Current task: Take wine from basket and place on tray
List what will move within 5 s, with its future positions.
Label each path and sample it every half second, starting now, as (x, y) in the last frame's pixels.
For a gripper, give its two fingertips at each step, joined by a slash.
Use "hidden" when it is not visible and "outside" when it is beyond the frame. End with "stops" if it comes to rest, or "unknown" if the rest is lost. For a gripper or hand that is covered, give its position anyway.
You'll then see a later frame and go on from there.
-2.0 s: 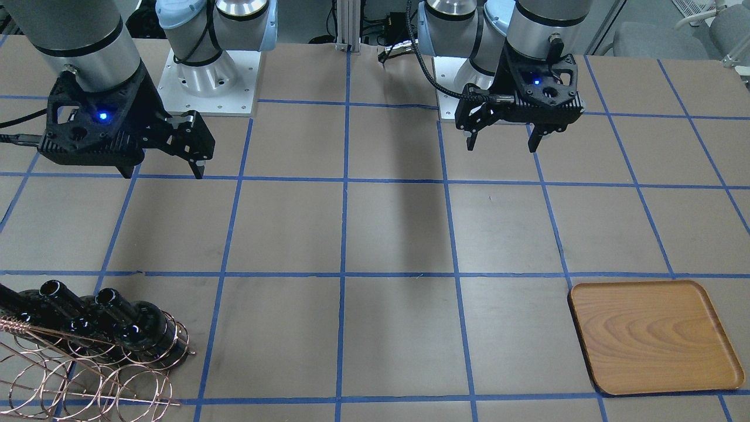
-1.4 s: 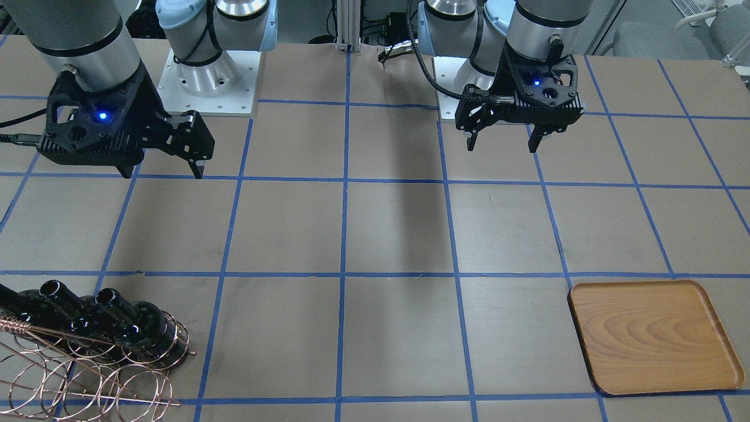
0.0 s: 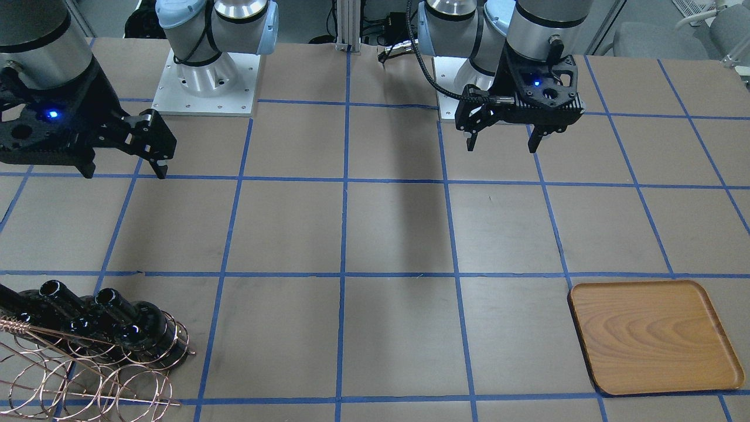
dark wine bottle: (86, 320) (86, 320) (86, 320) (86, 320) (86, 320) (86, 320) (82, 313) (76, 302) (78, 245) (100, 206) (179, 216)
robot's right gripper: (165, 175)/(99, 175) (104, 190)/(36, 193) (89, 236)/(27, 241) (92, 273)/(37, 277) (92, 293)/(41, 297) (83, 295)/(52, 298) (77, 290)/(54, 292) (61, 262)/(36, 263) (51, 189)/(23, 190) (69, 148)/(42, 150) (167, 154)/(142, 157)

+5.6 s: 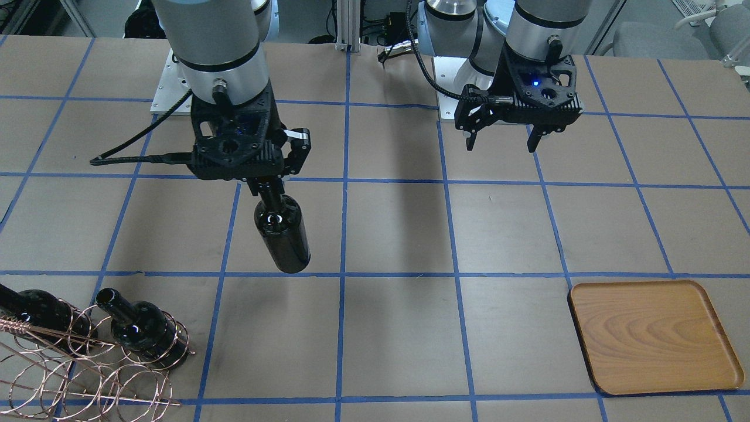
dark wine bottle: (280, 229) (323, 223) (367, 218) (404, 214) (413, 217) (423, 220) (428, 222) stops
robot's left gripper: (527, 149)/(471, 148) (529, 149)/(473, 148) (545, 149)/(488, 147) (567, 148)/(509, 144) (569, 148)/(511, 144) (569, 148)/(511, 144) (568, 148)/(511, 144) (566, 144)/(509, 140) (556, 141)/(500, 141) (503, 152)/(450, 152) (484, 183)/(433, 183)
robot's right gripper: (281, 188)/(260, 190) (346, 180)/(326, 182) (399, 177)/(381, 179) (415, 176)/(398, 177) (428, 181)/(411, 182) (436, 185)/(419, 187) (443, 183)/(417, 184) (451, 176)/(404, 178) (396, 175)/(339, 178) (272, 190)/(208, 192) (203, 181)/(137, 182)

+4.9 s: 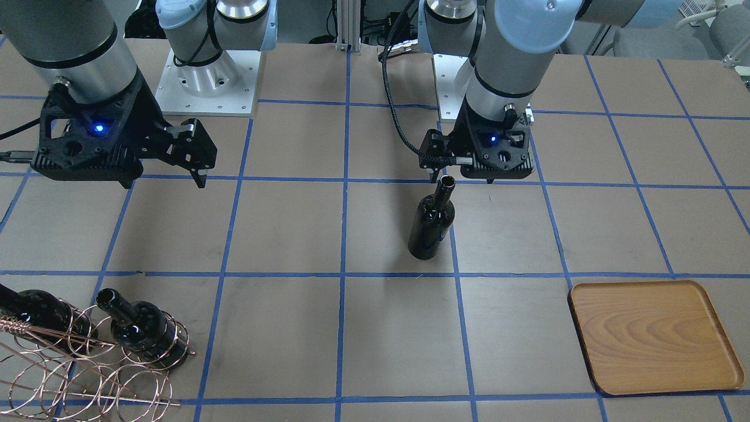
dark wine bottle: (430, 223) (430, 223) (430, 223) (438, 224) (480, 231) (522, 238) (564, 246) (610, 276) (657, 306) (668, 319) (673, 328)
robot's left gripper: (486, 178)/(435, 178) (474, 195)/(425, 196) (464, 194)/(423, 194) (453, 195)/(432, 195) (454, 194)/(437, 194) (505, 194)/(486, 194) (602, 213)/(583, 212) (677, 241)/(660, 242) (708, 275)/(691, 277) (713, 288)/(697, 290) (715, 291)/(697, 293)
robot's right gripper: (205, 183)/(139, 184) (205, 168)/(142, 168) (207, 164)/(146, 164) (208, 164)/(146, 165) (207, 166)/(146, 167) (205, 169)/(143, 169) (202, 166)/(140, 166) (198, 156)/(134, 156) (198, 154)/(135, 154) (200, 156)/(138, 155) (202, 156)/(140, 156)

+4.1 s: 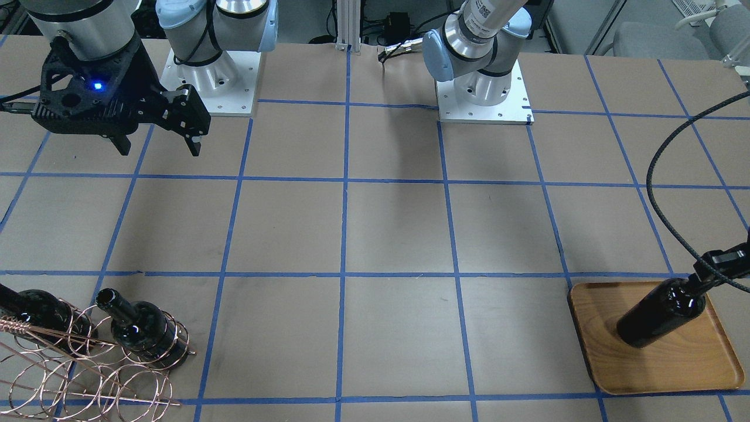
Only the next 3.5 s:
dark wine bottle: (664, 311) (669, 320) (674, 329) stops
robot's left gripper: (711, 279)/(694, 281) (713, 288)/(697, 291) (718, 290)/(695, 293) (729, 281)/(695, 286) (689, 244)/(641, 249) (587, 201)/(532, 202) (538, 159)/(481, 155) (545, 139)/(486, 136)

